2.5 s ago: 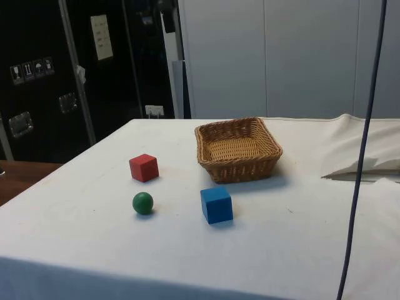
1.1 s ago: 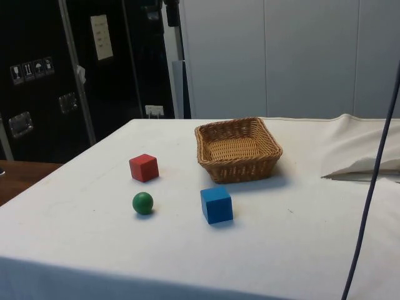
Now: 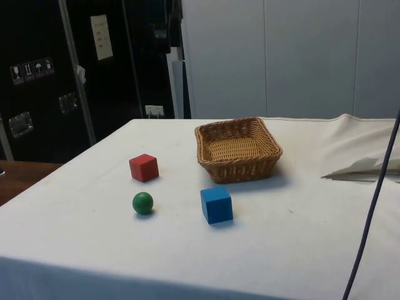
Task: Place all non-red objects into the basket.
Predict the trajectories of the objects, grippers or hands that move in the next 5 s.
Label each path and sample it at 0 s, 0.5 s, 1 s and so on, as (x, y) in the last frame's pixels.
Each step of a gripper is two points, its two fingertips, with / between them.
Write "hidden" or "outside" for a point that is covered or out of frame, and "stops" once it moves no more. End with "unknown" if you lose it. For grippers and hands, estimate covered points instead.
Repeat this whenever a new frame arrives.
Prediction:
black robot gripper: (162, 52)/(164, 45) (172, 67)/(172, 58) (183, 86)/(182, 75) (196, 110)/(193, 96) (203, 137)/(199, 120) (213, 156)/(206, 137) (218, 172)/(210, 152) (221, 187)/(211, 165) (222, 194)/(212, 172) (224, 198)/(213, 176) (228, 203)/(216, 181)

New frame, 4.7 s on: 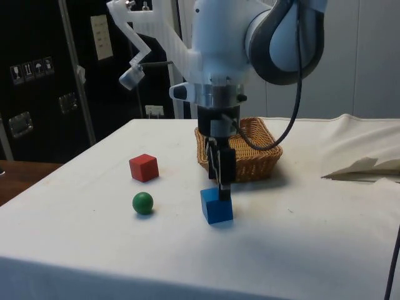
blue cube: (216, 204) (216, 204) (216, 204) (215, 197) (213, 189) (212, 181) (210, 167) (210, 148) (210, 140) (214, 142) (218, 133)
black robot gripper: (225, 199)/(214, 178) (229, 205)/(217, 184) (220, 214)/(211, 191) (218, 206)/(210, 186) (215, 198)/(210, 181) (213, 189)/(209, 175) (211, 175)/(207, 161) (211, 156)/(207, 144) (210, 148)/(208, 137) (213, 149)/(211, 138) (217, 140)/(216, 130)

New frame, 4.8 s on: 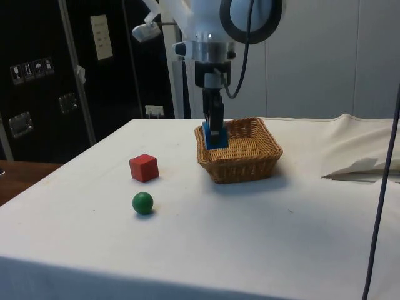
blue cube: (216, 135) (221, 130) (229, 132) (232, 136) (232, 139) (232, 142) stops
black robot gripper: (215, 142)/(214, 132) (221, 137)/(220, 127) (229, 138)/(227, 129) (231, 142)/(230, 133) (229, 137)/(228, 127) (227, 133)/(227, 122) (220, 128)/(221, 116) (208, 128)/(210, 116) (194, 134)/(198, 121) (178, 141)/(183, 126) (166, 150)/(172, 134)

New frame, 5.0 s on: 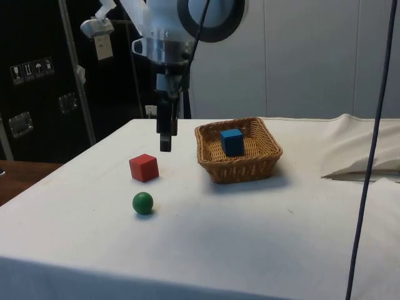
green ball: (143, 203) (143, 203) (143, 203) (143, 203) (143, 203) (143, 203) (142, 199) (141, 193) (140, 184) (145, 165) (161, 149)
black robot gripper: (166, 150)/(172, 134) (154, 164)/(162, 147) (149, 180)/(159, 162) (146, 188)/(157, 169) (137, 204)/(149, 184) (134, 212)/(146, 192) (134, 210)/(145, 191) (134, 203)/(143, 189) (134, 193)/(142, 182) (140, 174)/(147, 163) (156, 158)/(162, 148)

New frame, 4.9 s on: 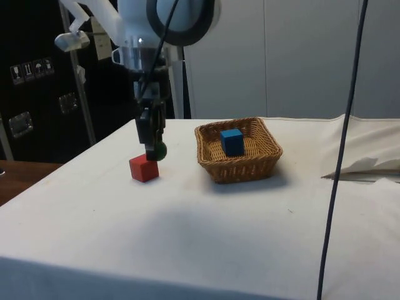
green ball: (157, 151) (175, 143) (192, 139) (205, 137) (218, 137) (230, 137) (238, 138) (242, 150) (246, 161) (238, 163) (224, 165)
black robot gripper: (152, 159)/(159, 149) (171, 152)/(176, 142) (189, 147)/(193, 138) (204, 145)/(205, 136) (218, 145)/(216, 136) (232, 145)/(228, 136) (241, 145)/(235, 137) (242, 145)/(235, 135) (244, 143)/(233, 131) (238, 137)/(229, 124) (232, 127)/(226, 116)

